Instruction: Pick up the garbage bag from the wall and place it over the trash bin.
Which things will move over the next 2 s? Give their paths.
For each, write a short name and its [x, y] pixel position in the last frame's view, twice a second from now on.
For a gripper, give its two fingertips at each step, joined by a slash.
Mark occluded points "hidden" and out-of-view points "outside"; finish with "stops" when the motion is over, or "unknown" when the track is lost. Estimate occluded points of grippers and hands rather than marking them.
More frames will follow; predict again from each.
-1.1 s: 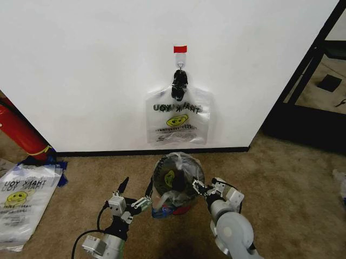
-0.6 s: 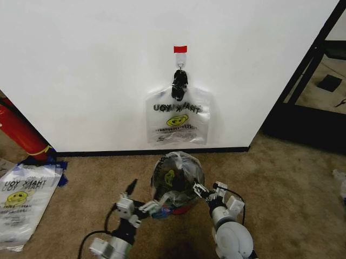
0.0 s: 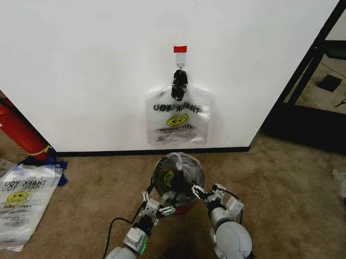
robot's left gripper: [157, 183]/[176, 193] [157, 183]/[176, 194] [158, 172]/[179, 181] [112, 164]/[136, 164] [92, 161]/[119, 160]
robot's right gripper: [210, 190]/[194, 181] [207, 188]/[194, 178] [219, 174]/[203, 166] [274, 162]/[246, 158] [295, 169]/[260, 165]

